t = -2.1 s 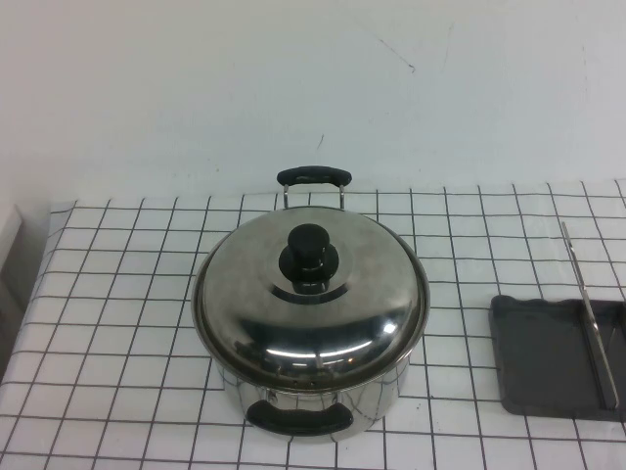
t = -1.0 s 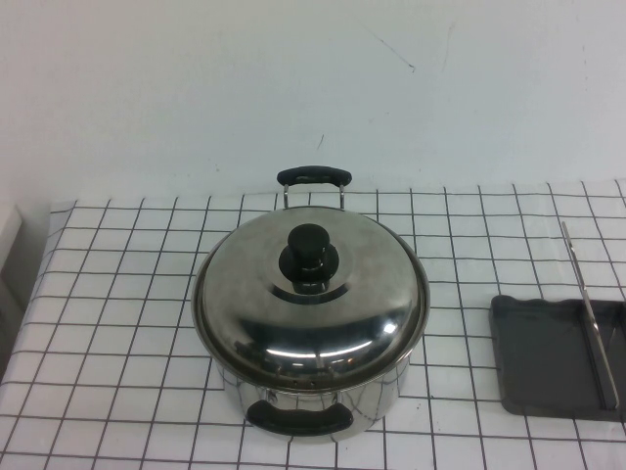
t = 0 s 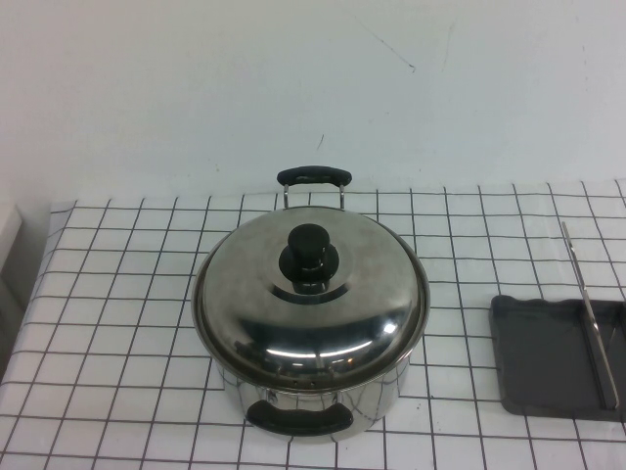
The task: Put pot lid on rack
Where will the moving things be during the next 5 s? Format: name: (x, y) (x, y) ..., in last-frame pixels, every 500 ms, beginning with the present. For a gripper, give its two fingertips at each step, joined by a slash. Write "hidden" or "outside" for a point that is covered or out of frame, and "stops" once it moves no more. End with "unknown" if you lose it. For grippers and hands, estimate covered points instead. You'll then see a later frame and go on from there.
steel pot lid with black knob: (310, 296) (310, 296) (310, 296) (310, 296) (310, 296) (310, 296) (310, 296) (310, 296) (312, 294) (320, 285) (364, 196)
robot's left gripper: outside outside outside outside outside (39, 288)/(39, 288) outside/(25, 196) (265, 198)/(308, 220) (306, 212)/(349, 232) (320, 210)/(347, 222) (319, 101)/(348, 110)

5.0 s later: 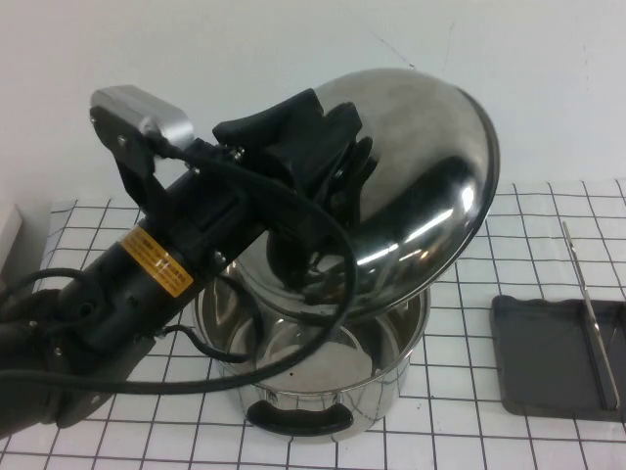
steel pot lid with black knob: (364, 196) (395, 230) (391, 240) (384, 235) (388, 220) (392, 205) (424, 196) (471, 186) (524, 160) (560, 149) (601, 171)
robot's left gripper: (319, 101)/(348, 110) (351, 128)/(372, 129) (351, 170)/(365, 161) (335, 166)/(347, 152) (334, 165)/(344, 150) (339, 156)/(349, 141) (375, 128)/(388, 116) (443, 121)/(461, 111) (450, 118)/(471, 111) (384, 125)/(404, 118) (388, 129)/(388, 129)
robot's right gripper: outside outside outside (620, 260)/outside (521, 201)/(545, 202) (465, 165)/(482, 175) (451, 119)/(464, 133) (454, 114)/(467, 130) (464, 117)/(468, 119) (515, 112)/(523, 109) (570, 155)/(580, 150)

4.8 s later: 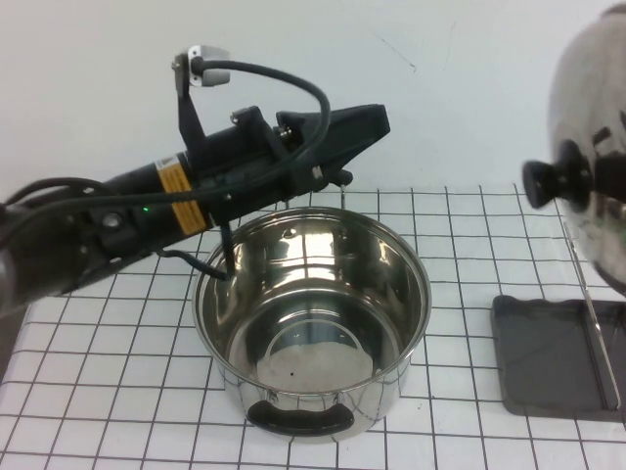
steel pot lid with black knob: (597, 155) (607, 196) (601, 242) (605, 288) (605, 298) stops
robot's left gripper: (381, 115)/(385, 116) (382, 162)/(383, 162) (366, 193)/(366, 193) (357, 207)/(357, 207) (332, 198)/(332, 198) (291, 165)/(292, 165) (76, 279)/(77, 279) (82, 407)/(82, 407) outside stops
robot's right gripper: (549, 136)/(558, 132) (551, 169)/(560, 166) (527, 195)/(536, 193) (511, 210)/(533, 205) (560, 190)/(584, 179) outside outside outside outside outside outside

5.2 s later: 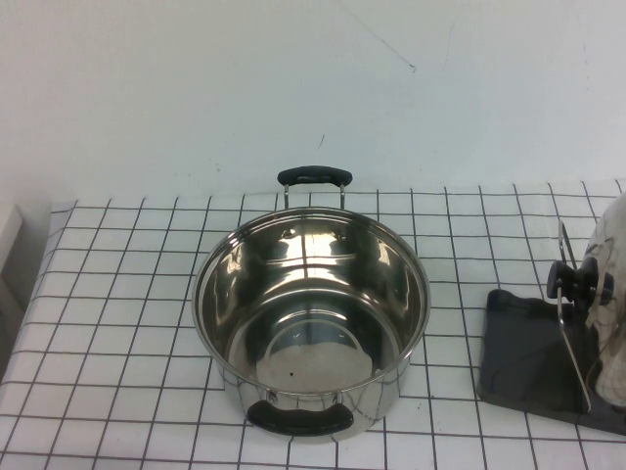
robot's left gripper: outside outside outside outside outside outside (20, 468)/(21, 468) outside outside outside outside

